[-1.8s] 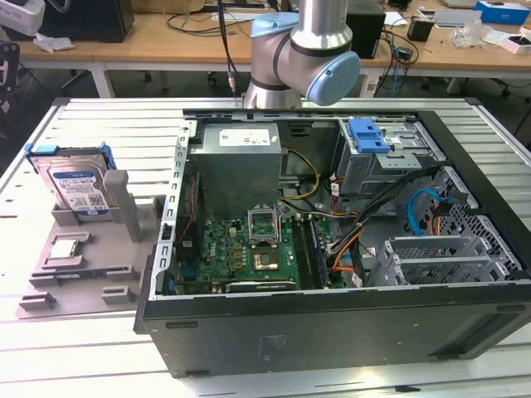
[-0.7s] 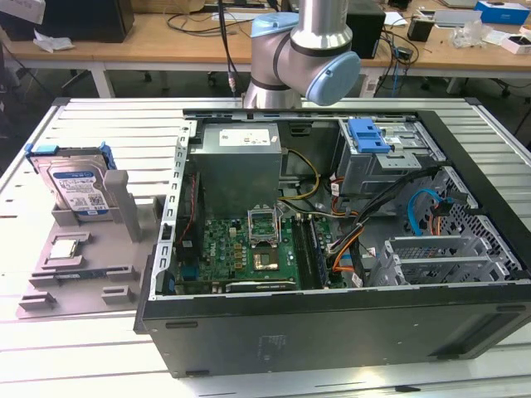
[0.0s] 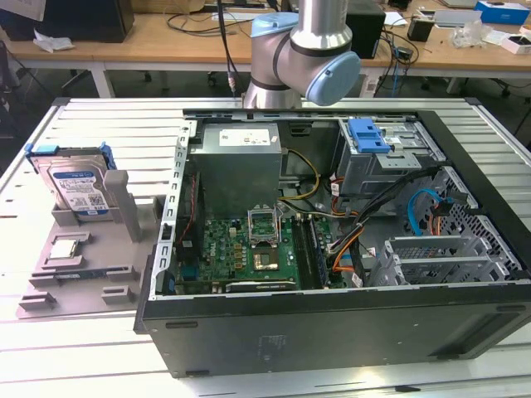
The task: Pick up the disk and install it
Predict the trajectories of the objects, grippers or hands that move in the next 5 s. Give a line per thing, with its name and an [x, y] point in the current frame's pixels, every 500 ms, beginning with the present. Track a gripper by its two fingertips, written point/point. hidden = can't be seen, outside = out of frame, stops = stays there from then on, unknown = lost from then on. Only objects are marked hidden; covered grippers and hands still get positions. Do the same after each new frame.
black two-finger gripper: [0, 138]/[10, 119] [0, 138]/[10, 119] [0, 138]/[11, 118] [0, 138]/[13, 118] [1, 138]/[14, 118] [1, 138]/[16, 117] [2, 138]/[18, 117] [4, 138]/[20, 116] [5, 137]/[23, 115] [9, 139]/[27, 117] [14, 143]/[31, 121]

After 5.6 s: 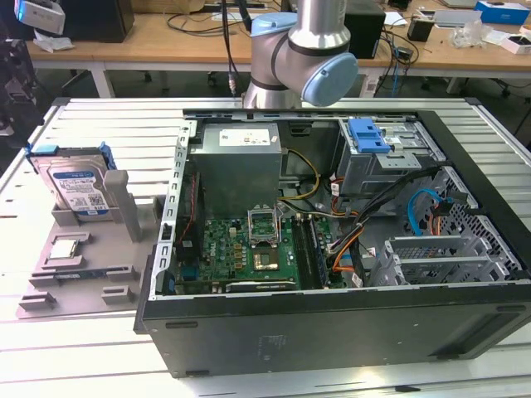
black two-finger gripper: [19, 147]/[36, 125] [25, 151]/[41, 129] [30, 155]/[45, 133] [36, 159]/[50, 138] [42, 164]/[55, 142] [49, 170]/[62, 148] [56, 176]/[67, 154] [60, 179]/[71, 158] [61, 181]/[72, 159] stops

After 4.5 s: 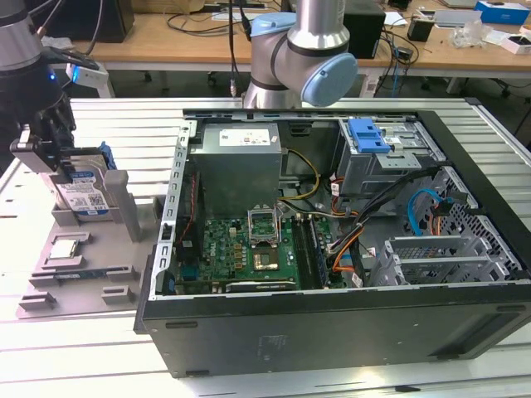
hard disk in blue caddy: [78, 182] [78, 182] [79, 182] [79, 182] [78, 180] [77, 178] [75, 173] [73, 167] [71, 161] [68, 156] [66, 151]
black two-finger gripper: [63, 182]/[74, 161] [64, 182]/[73, 163] [65, 181]/[72, 166] [65, 180]/[72, 168] [65, 178]/[70, 167] [63, 176]/[69, 165] [61, 170]/[66, 159] [58, 164]/[63, 152] [55, 157]/[61, 146] [52, 151]/[58, 140] [49, 146]/[55, 134]

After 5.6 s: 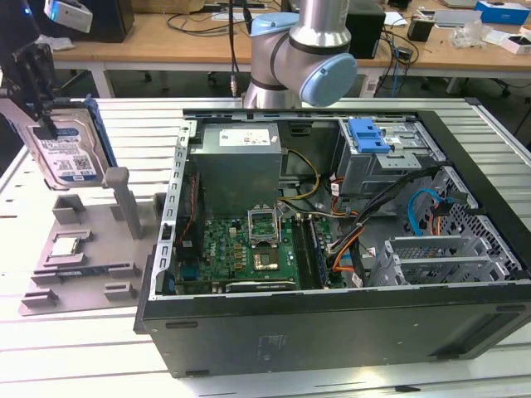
hard disk in blue caddy: [63, 144] [60, 137] [58, 129] [55, 122] [53, 116] [50, 110] [48, 103] [45, 97] [42, 90] [39, 82] [36, 75]
black two-finger gripper: [46, 138]/[51, 127] [42, 130]/[48, 119] [38, 122]/[44, 110] [34, 114]/[41, 102] [31, 107]/[38, 96] [27, 100]/[34, 89] [24, 94]/[31, 83] [20, 87]/[28, 76] [17, 80]/[24, 69] [13, 72]/[20, 61] [9, 64]/[17, 53]

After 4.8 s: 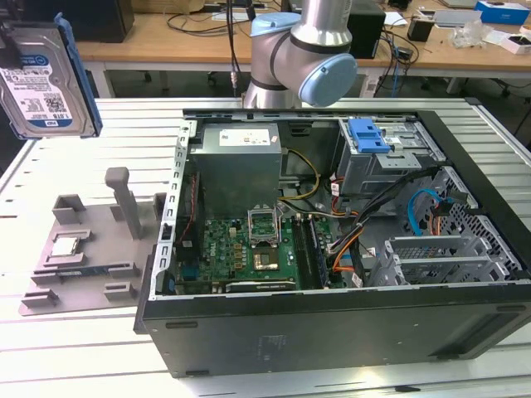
hard disk in blue caddy: [37, 78] [34, 70] [31, 63] [28, 57] [24, 48] [19, 38] [16, 32] [15, 30] [19, 30] [27, 31] [40, 32]
black two-finger gripper: [11, 67]/[18, 56] [7, 59]/[14, 48] [3, 51]/[11, 41] [1, 44]/[7, 34] [0, 35]/[2, 25] outside outside outside outside outside [13, 14]/[21, 5]

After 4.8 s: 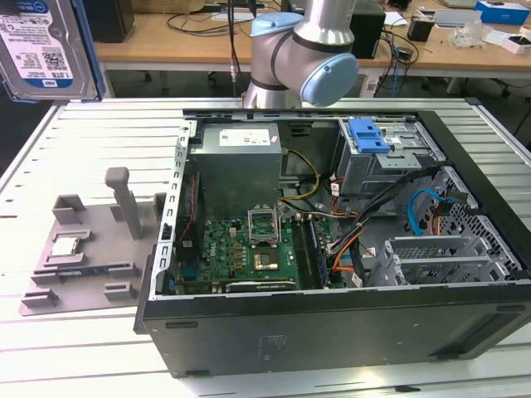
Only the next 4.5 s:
hard disk in blue caddy: [36, 32] [47, 32] [58, 33] [70, 34] [84, 34] [98, 35] [112, 35] [133, 35] [164, 36] [190, 36]
black two-finger gripper: [8, 14]/[17, 5] [21, 14]/[29, 5] [34, 14]/[42, 5] [50, 15]/[57, 6] [66, 15]/[72, 6] [82, 16]/[87, 6] [97, 16]/[102, 7] [121, 16]/[125, 7] [154, 17]/[158, 8] [181, 17]/[184, 8]

